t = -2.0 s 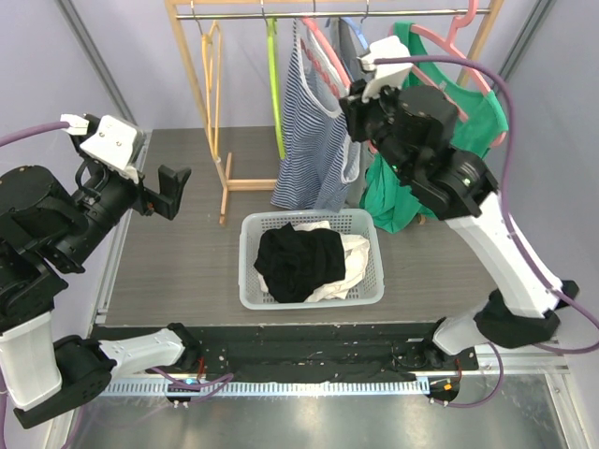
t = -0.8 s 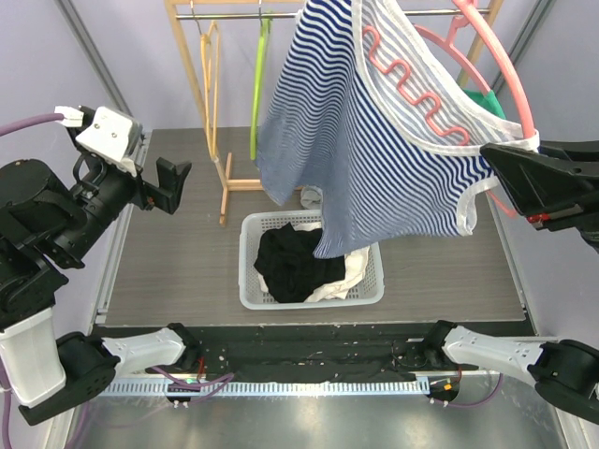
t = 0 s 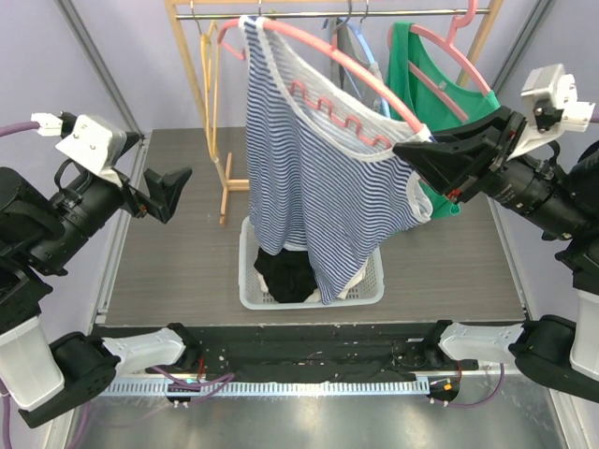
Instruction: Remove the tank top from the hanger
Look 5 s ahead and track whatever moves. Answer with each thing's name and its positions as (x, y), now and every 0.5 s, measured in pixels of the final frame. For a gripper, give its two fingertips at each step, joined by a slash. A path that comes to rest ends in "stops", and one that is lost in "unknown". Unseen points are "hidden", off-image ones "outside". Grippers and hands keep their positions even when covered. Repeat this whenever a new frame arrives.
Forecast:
blue and white striped tank top: (328, 164) (313, 233) (316, 254) (318, 260) (318, 261) (316, 255) (309, 238) (301, 233) (299, 232) stops
pink hanger with wavy bar: (328, 92) (300, 190) (307, 225) (302, 233) (301, 235) (298, 228) (287, 200) (281, 192) (276, 192) (270, 193) (270, 194)
robot's left gripper: (146, 134)/(195, 166) (186, 155)/(220, 207) (231, 187)/(247, 241) (258, 201)/(261, 237) (257, 224)/(257, 237) (256, 217)/(257, 223) (251, 179)/(253, 183) (244, 169)/(247, 174) (237, 169)/(240, 173) (236, 170)/(238, 175) (236, 174)/(238, 178)
robot's right gripper: (393, 143)/(397, 138) (354, 210)/(356, 205) (372, 242)/(372, 236) (367, 246)/(367, 240) (368, 244)/(368, 238) (366, 236)/(367, 230) (375, 201)/(402, 174) (354, 206)/(373, 194) (354, 195)/(374, 186) (347, 186)/(357, 182) (360, 179)/(360, 179)

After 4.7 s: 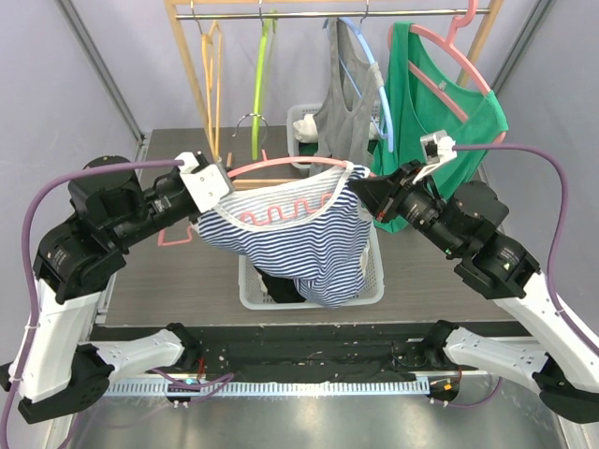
blue and white striped tank top: (295, 231) (299, 229) (301, 224) (299, 224) (296, 230) (301, 232) (297, 237) (297, 248) (298, 259) stops
pink hanger with wavy bar: (269, 193) (271, 194) (270, 191) (270, 182) (276, 177) (292, 165) (320, 153) (313, 180) (306, 208) (306, 213) (315, 214)
robot's left gripper: (233, 172)/(236, 176) (237, 175)/(239, 179) (230, 170)/(233, 174) (228, 166)/(230, 171) (230, 156)/(233, 161) (255, 142)/(258, 146) (282, 128)/(284, 132) (271, 172)/(271, 177) (274, 183)/(275, 188) (271, 178)/(272, 183) (274, 163)/(278, 183)
robot's right gripper: (352, 182)/(353, 181) (371, 174)/(371, 173) (390, 169)/(390, 169) (389, 177)/(389, 177) (377, 206)/(377, 206) (389, 201)/(416, 193) (401, 186)/(432, 169) (379, 191)/(400, 162) (361, 223)/(369, 197) (363, 225)/(366, 215) (373, 219)/(375, 214)

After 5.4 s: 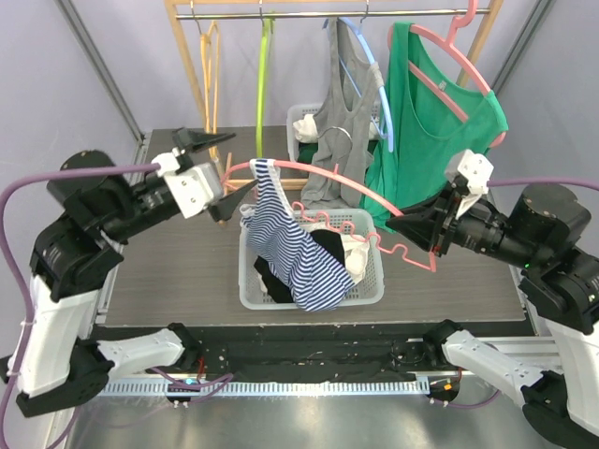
blue and white striped tank top: (292, 245) (295, 243) (294, 243) (293, 238) (292, 218) (293, 230) (296, 244) (300, 260) (300, 263) stops
pink hanger with wavy bar: (329, 208) (339, 206) (338, 206) (344, 205) (384, 217) (432, 213) (433, 193) (394, 162) (381, 153) (362, 124) (335, 95)
robot's left gripper: (237, 137)/(258, 180) (254, 177)/(270, 207) (269, 181)/(271, 186) (263, 165)/(263, 165) (243, 115)/(243, 115) (269, 126)/(269, 126) (302, 202)/(302, 202) (317, 239)/(317, 239) (327, 262)/(329, 279) (318, 239)/(325, 277) (291, 169)/(309, 220)
robot's right gripper: (388, 218)/(390, 213) (396, 217)/(399, 213) (395, 217)/(398, 213) (400, 220)/(403, 216) (449, 249)/(453, 245) (499, 262)/(504, 258) (474, 218)/(478, 216) (416, 178)/(421, 177) (414, 172)/(419, 171) (399, 151)/(404, 149) (351, 120)/(356, 118)

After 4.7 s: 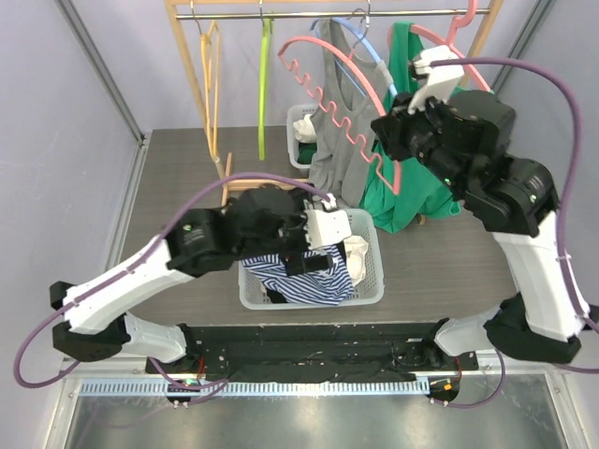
pink hanger with wavy bar: (343, 101) (327, 89) (311, 76) (296, 66) (295, 66) (294, 67) (292, 65) (277, 64) (255, 66) (263, 71) (282, 66)
lime green hanger: (264, 86) (267, 81) (270, 76) (273, 72) (271, 78) (270, 85) (266, 86) (251, 86) (235, 86) (248, 85) (256, 79)
robot's left gripper: (309, 210)/(319, 254) (223, 128)/(259, 181) (159, 98)/(214, 139) (158, 100)/(213, 140) (140, 97)/(198, 134) (148, 97)/(204, 134) (148, 97)/(204, 134) (150, 97)/(206, 134) (145, 97)/(201, 133) (140, 99)/(196, 135) (141, 102)/(197, 138)
robot's right gripper: (376, 123)/(381, 121) (333, 113)/(338, 111) (339, 89)/(344, 87) (319, 85)/(324, 83) (324, 81)/(329, 79) (312, 90)/(317, 88) (303, 128)/(318, 120) (300, 118)/(304, 116) (278, 122)/(282, 120) (287, 124)/(290, 122) (298, 115)/(302, 114)

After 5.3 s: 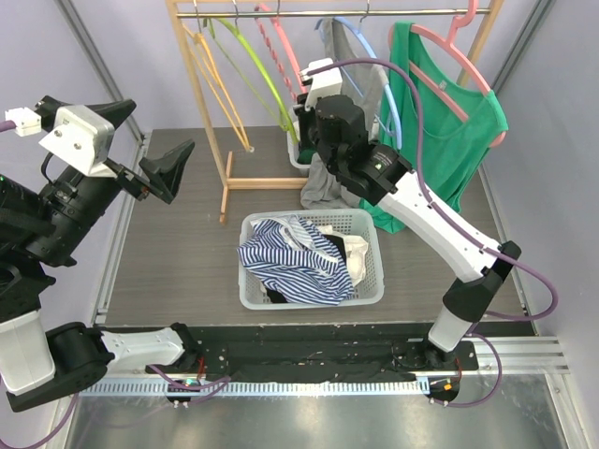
pink hanger with wavy bar: (288, 64) (282, 72) (284, 75) (283, 77) (283, 79) (279, 81) stops
light blue hanger: (367, 74) (367, 74) (367, 74) (368, 73) (370, 71) (368, 68) (367, 69) (366, 65) (361, 63) (356, 68) (349, 67)
lime green hanger: (256, 77) (246, 80) stops
robot's left gripper: (143, 102)/(198, 138) (144, 102)/(199, 139) (151, 100)/(205, 137) (154, 100)/(208, 137) (153, 100)/(207, 137) (156, 99)/(210, 136) (156, 99)/(209, 135) (149, 101)/(203, 138) stops
robot's right gripper: (301, 116)/(305, 115) (295, 118)/(307, 114) (353, 84)/(380, 79) (376, 73)/(412, 68) (381, 75)/(396, 73) (372, 84)/(378, 84) (375, 76)/(381, 75) (368, 60)/(383, 58) (375, 91)/(399, 88) (375, 106)/(378, 105) (371, 93)/(375, 92)

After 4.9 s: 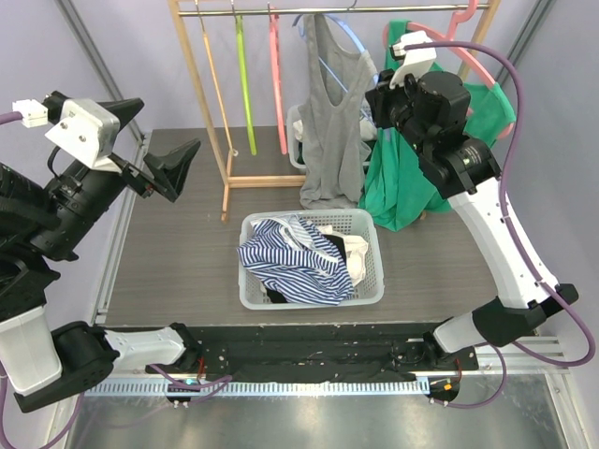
grey tank top: (334, 121) (337, 118) (340, 125) (347, 131) (366, 119) (420, 127) (339, 145) (344, 122) (310, 112) (316, 166) (299, 218)
light blue hanger: (348, 67) (356, 64) (360, 84) (367, 100) (393, 79) (475, 66) (367, 67) (374, 40) (334, 30) (318, 123) (304, 189)
robot's left gripper: (150, 101)/(203, 138) (143, 103)/(197, 139) (142, 103)/(196, 138) (142, 103)/(197, 137) (148, 104)/(201, 139) (143, 113)/(195, 148) (151, 118)/(201, 154) (151, 118)/(201, 154) (147, 121)/(197, 157) (151, 124)/(199, 162) (208, 168)/(234, 220)
robot's right gripper: (371, 93)/(375, 92) (379, 90)/(383, 89) (381, 101)/(386, 100) (400, 134)/(405, 133) (446, 132)/(451, 130) (512, 136)/(515, 132) (431, 120)/(435, 117) (447, 88)/(451, 85) (391, 65)/(394, 62) (391, 166)/(394, 163) (372, 214)/(374, 210)

